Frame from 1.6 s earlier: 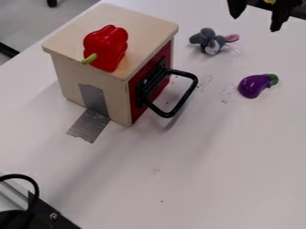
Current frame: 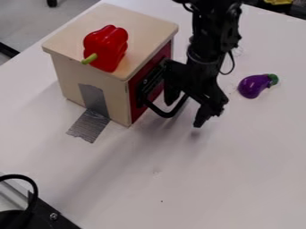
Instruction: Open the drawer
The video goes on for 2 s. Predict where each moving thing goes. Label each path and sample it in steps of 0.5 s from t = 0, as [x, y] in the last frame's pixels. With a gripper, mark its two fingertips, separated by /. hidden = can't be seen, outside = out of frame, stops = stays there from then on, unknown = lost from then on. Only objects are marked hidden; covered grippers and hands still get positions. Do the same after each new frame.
wooden drawer with red front and black handle: [133, 75] [151, 81] [168, 87] [178, 90] [182, 91]
black robot gripper: [168, 105]/[197, 127] [192, 116]/[213, 131] [215, 127]/[229, 136] [228, 119]/[248, 129] [234, 98]/[269, 115]

